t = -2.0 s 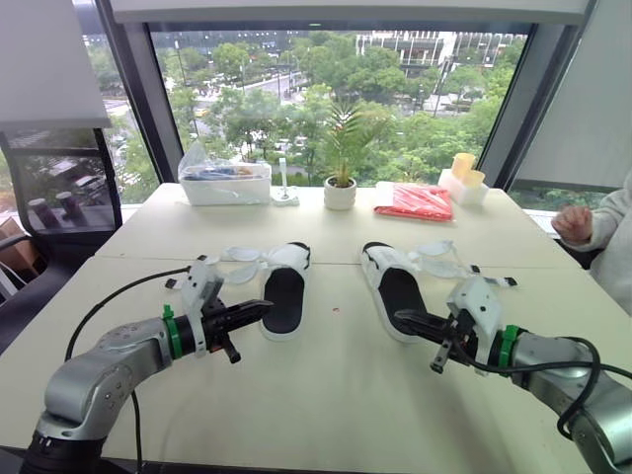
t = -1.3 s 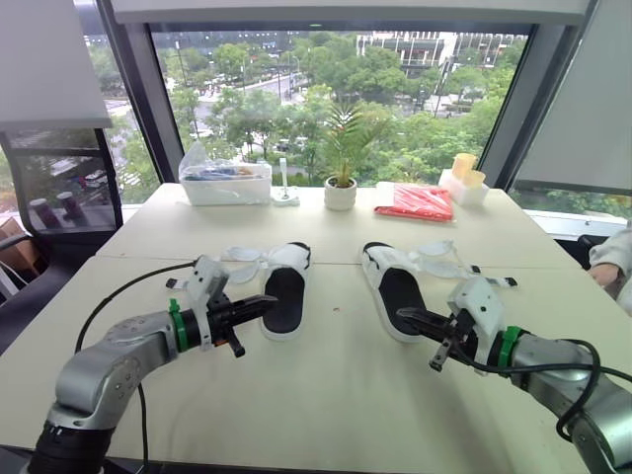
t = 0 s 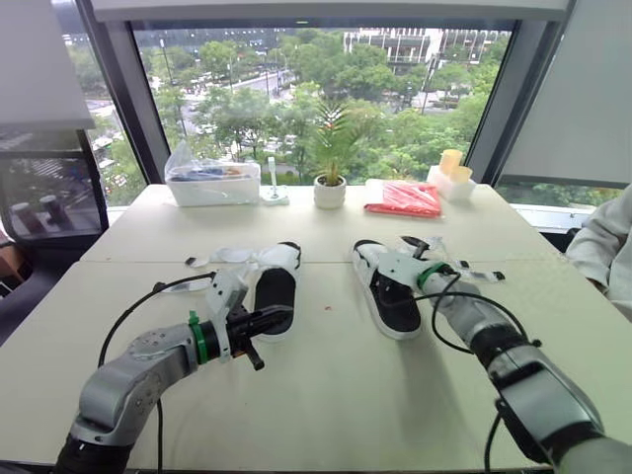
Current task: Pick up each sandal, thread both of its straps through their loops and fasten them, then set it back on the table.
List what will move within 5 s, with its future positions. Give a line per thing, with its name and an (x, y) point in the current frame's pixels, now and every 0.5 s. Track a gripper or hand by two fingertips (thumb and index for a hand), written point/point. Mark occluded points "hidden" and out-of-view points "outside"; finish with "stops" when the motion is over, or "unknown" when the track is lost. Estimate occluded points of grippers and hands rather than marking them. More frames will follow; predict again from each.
white sandal with black insole: (386, 287) (383, 287) (383, 306) (376, 334) (372, 342) (374, 344) (384, 347) stops
left gripper: (293, 310)/(288, 315) (293, 308)/(288, 313) (300, 310)/(295, 314) (310, 320)/(306, 323) (313, 328)/(309, 331) (318, 337)/(314, 339) (320, 351)/(317, 354) (338, 347)/(336, 351) (338, 350)/(336, 354) (339, 353)/(337, 356) (342, 355)/(340, 358)
right gripper: (369, 267)/(376, 276) (369, 257)/(373, 269) (359, 283)/(363, 290) (346, 327)/(350, 329) (361, 332)/(371, 346) (398, 314)/(416, 355) (406, 285)/(405, 334) (408, 283)/(396, 319) (383, 265)/(379, 285) (357, 247)/(362, 251) (362, 262)/(366, 265)
human hand: (599, 283)/(595, 288) (593, 278)/(593, 288) (588, 275)/(590, 285) (581, 272)/(582, 281) (581, 272)/(583, 280) (589, 275)/(590, 283) (602, 282)/(604, 290) stops

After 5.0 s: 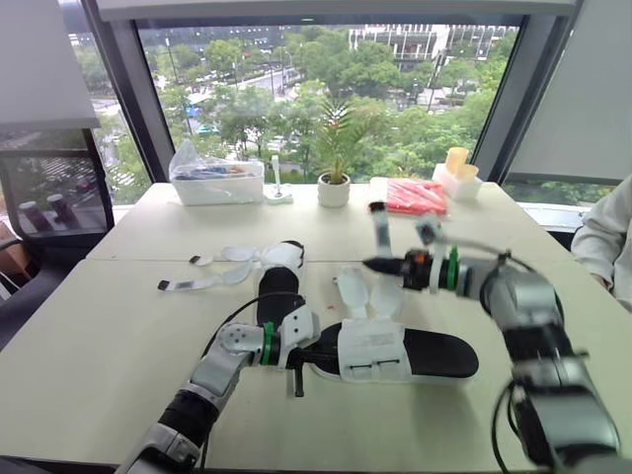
right gripper: (362, 262)/(366, 265) (351, 352)/(353, 356) (361, 376)/(370, 372) (372, 400)/(387, 387) (383, 424)/(405, 403) (376, 411)/(383, 407) (376, 341)/(380, 339) (378, 323)/(382, 321) (377, 333)/(381, 331) stops

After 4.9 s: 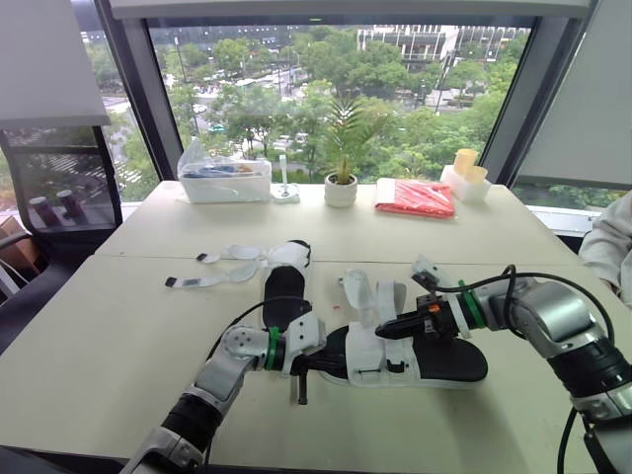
white sandal with black insole: (397, 355) (397, 355) (401, 358) (405, 362) (409, 366) (410, 369) (413, 379) (417, 391) (414, 388) (409, 380) (403, 372)
right gripper: (374, 333)/(378, 330) (380, 322)/(383, 319) (381, 328)/(384, 326) (381, 335)/(385, 333) (383, 338)/(387, 336) (386, 340)/(389, 338) (384, 348)/(388, 347) (377, 367)/(381, 366) (376, 390)/(383, 385) (387, 405)/(400, 391) (397, 421)/(417, 397)

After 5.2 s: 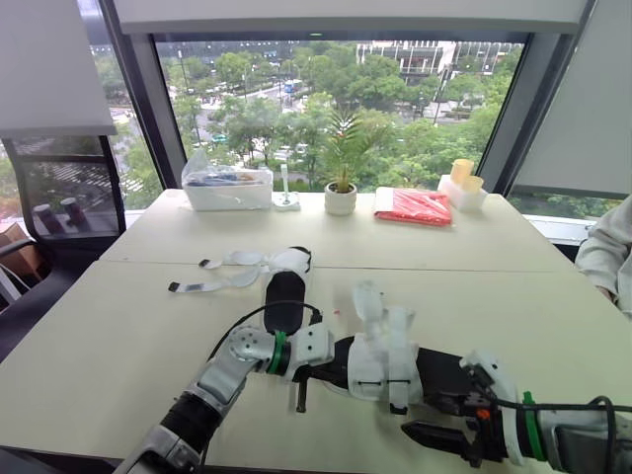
left gripper: (350, 374)/(348, 378) (353, 373)/(351, 377) (363, 366)/(361, 370) (364, 366)/(362, 370) (367, 366)/(365, 370) (370, 365)/(368, 369) stops
right gripper: (401, 427)/(424, 399) (400, 428)/(419, 400) (389, 428)/(406, 405) (387, 413)/(392, 410) (396, 419)/(400, 414) (405, 425)/(409, 419) (399, 370)/(402, 366) (391, 345)/(394, 341) (387, 343)/(390, 340) (394, 335)/(397, 332) (407, 324)/(410, 321)
human hand: (605, 292)/(607, 299) (609, 294)/(610, 300) (610, 294)/(611, 301) (611, 294)/(613, 301) (616, 297)/(619, 304) (621, 300)/(624, 307) outside outside (623, 302)/(626, 309) stops

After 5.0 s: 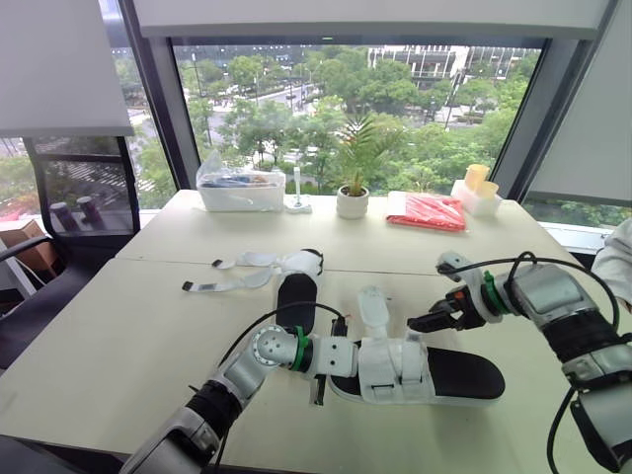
right gripper: (407, 324)/(410, 321) (395, 306)/(398, 302) (383, 287)/(386, 283) (385, 299)/(388, 296) (389, 323)/(392, 320) (377, 328)/(381, 326) (355, 317)/(359, 316) (332, 305)/(337, 306) (333, 282)/(337, 282) (345, 292)/(349, 291) (358, 325)/(363, 321)

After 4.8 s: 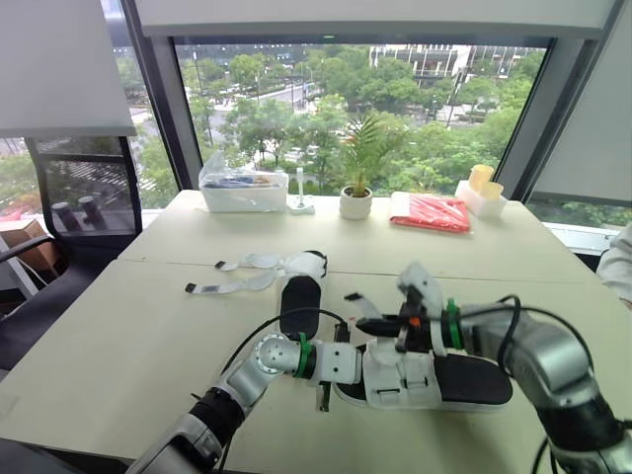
right gripper: (355, 325)/(359, 323) (364, 332)/(369, 328) (375, 365)/(380, 367) (433, 406)/(443, 437) (397, 440)/(413, 414) (386, 399)/(397, 384) (375, 358)/(380, 354) (377, 358)/(381, 356) stops

